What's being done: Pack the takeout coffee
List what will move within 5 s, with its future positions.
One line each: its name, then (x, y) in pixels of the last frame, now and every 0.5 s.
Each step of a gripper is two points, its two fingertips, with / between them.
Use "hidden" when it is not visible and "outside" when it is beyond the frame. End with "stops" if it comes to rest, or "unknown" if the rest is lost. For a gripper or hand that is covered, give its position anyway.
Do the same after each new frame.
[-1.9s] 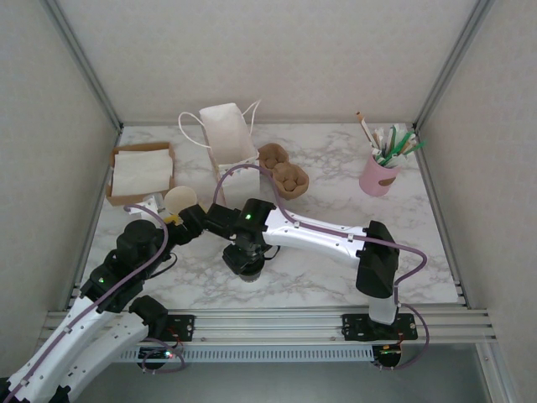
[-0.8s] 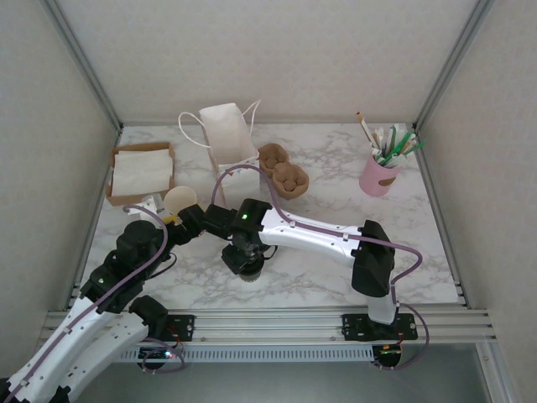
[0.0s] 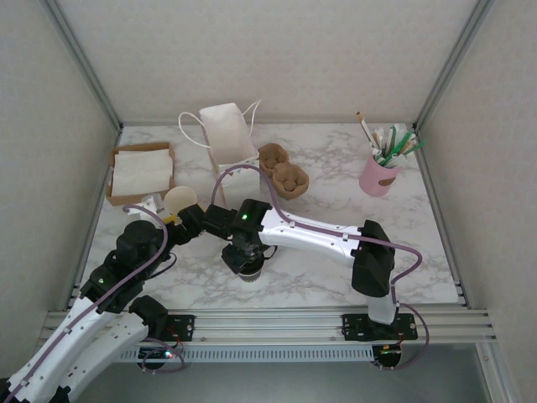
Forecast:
robot's left gripper: (176, 216)/(199, 205) (176, 216)/(200, 206) (189, 220)/(206, 213) (216, 251)/(218, 250) (228, 270)/(230, 269) (232, 267)/(233, 266) stops

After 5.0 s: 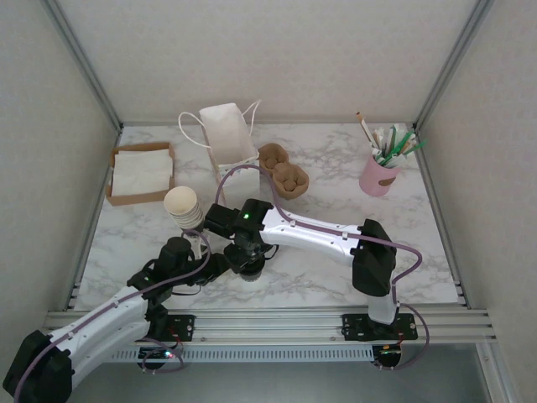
robot's left gripper: (229, 265)/(232, 262) (228, 262)/(232, 259) (228, 262)/(231, 259) (224, 258)/(229, 254) (224, 254)/(229, 250) (229, 255)/(232, 253) (231, 257)/(234, 255) (232, 257)/(235, 255) (232, 259)/(236, 257) (228, 261)/(234, 257) (226, 260)/(234, 254)
robot's right gripper: (240, 264)/(257, 251) (239, 264)/(258, 251) (237, 266)/(260, 250) (236, 264)/(262, 246) (267, 245)/(277, 241) (267, 249)/(267, 249) (262, 251)/(262, 251) (262, 251)/(262, 251) (262, 250)/(262, 250) (261, 244)/(263, 244) (274, 255)/(277, 254)

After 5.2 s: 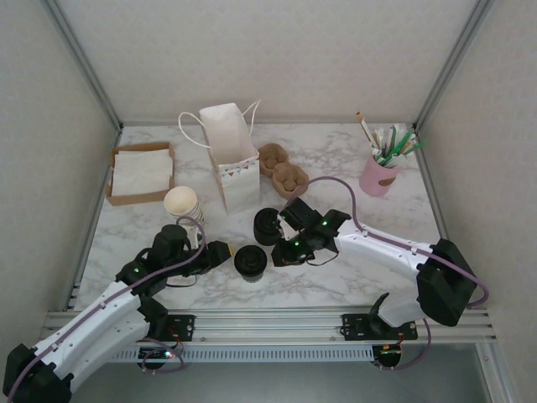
black coffee cup with lid: (251, 263) (243, 261) (239, 256) (235, 250) stops
robot's left gripper: (224, 256)/(232, 251) (218, 259)/(224, 255) (217, 262)/(223, 258) (216, 263)/(221, 260) (215, 261)/(220, 258) (213, 248)/(217, 245) stops
robot's right gripper: (275, 263)/(278, 263) (264, 263)/(267, 262) (257, 249)/(260, 248) (250, 236)/(253, 236) (259, 236)/(260, 236) (256, 247)/(256, 247) (251, 249)/(251, 249) stops

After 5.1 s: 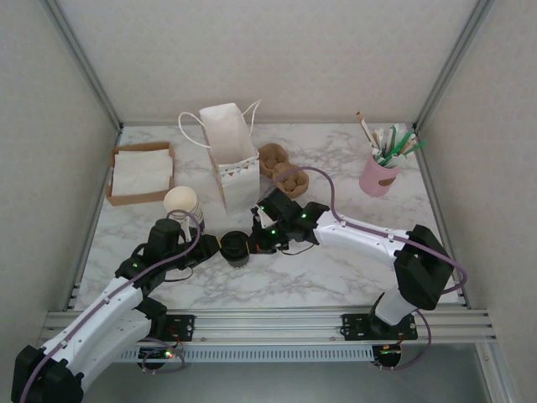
robot's left gripper: (216, 245)/(219, 243) (214, 247)/(220, 243) (208, 237)/(220, 229) (197, 204)/(215, 194) (198, 194)/(219, 181) (194, 192)/(217, 181) (187, 177)/(213, 171) (192, 170)/(220, 162) (179, 135)/(205, 127) (189, 129)/(208, 125) (188, 128)/(208, 124)
robot's right gripper: (250, 251)/(250, 251) (251, 248)/(251, 248) (253, 243)/(260, 243) (263, 237)/(286, 233) (278, 241)/(305, 231) (280, 234)/(311, 227) (291, 222)/(324, 219) (297, 207)/(324, 204) (295, 193)/(319, 190) (299, 189)/(321, 188) (292, 175)/(308, 173)

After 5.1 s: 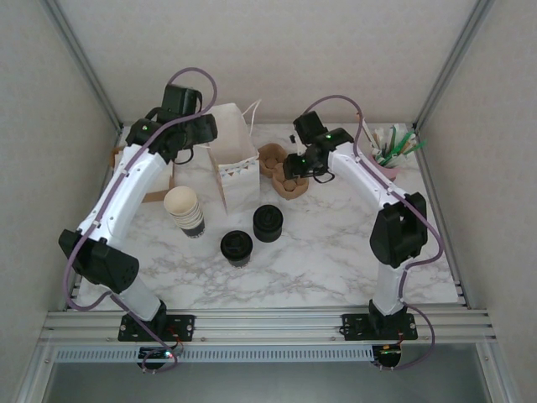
white paper bag: (232, 159) (231, 158) (229, 157) (249, 148) (275, 137) (305, 134) (342, 165) (352, 190) (356, 197) stops
robot's left gripper: (189, 130)/(208, 126) (195, 138)/(211, 136) (203, 139)/(204, 139) (199, 118)/(199, 118) (212, 97)/(212, 97) (277, 116)/(277, 116) (317, 147)/(318, 147) (331, 167)/(331, 167) (334, 176)/(336, 174) (334, 185)/(349, 172) (326, 175)/(348, 158)
robot's right gripper: (290, 173)/(306, 171) (288, 170)/(303, 168) (291, 175)/(306, 174) (303, 173)/(320, 171) (328, 172)/(347, 172) (378, 190)/(401, 195) (393, 208)/(416, 215) (392, 210)/(416, 217) (392, 210)/(416, 217) (387, 209)/(412, 215) (378, 205)/(412, 211)

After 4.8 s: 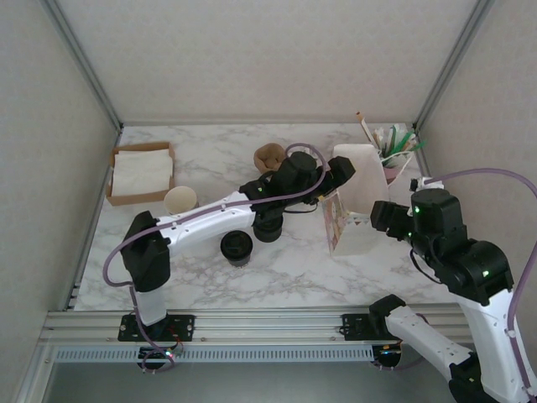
robot's left gripper: (330, 186)/(352, 169) (329, 167)/(351, 151) (315, 132)/(341, 120) (264, 123)/(286, 117) (263, 148)/(282, 146) (212, 133)/(235, 126) (162, 149)/(187, 135) (164, 150)/(189, 137) stops
robot's right gripper: (380, 206)/(410, 212) (370, 208)/(403, 213) (353, 216)/(383, 216) (326, 207)/(348, 202) (301, 194)/(325, 187) (261, 173)/(285, 166) (245, 170)/(272, 162) (257, 175)/(282, 168) (263, 181)/(286, 176) (263, 188)/(286, 184) (260, 194)/(283, 191)

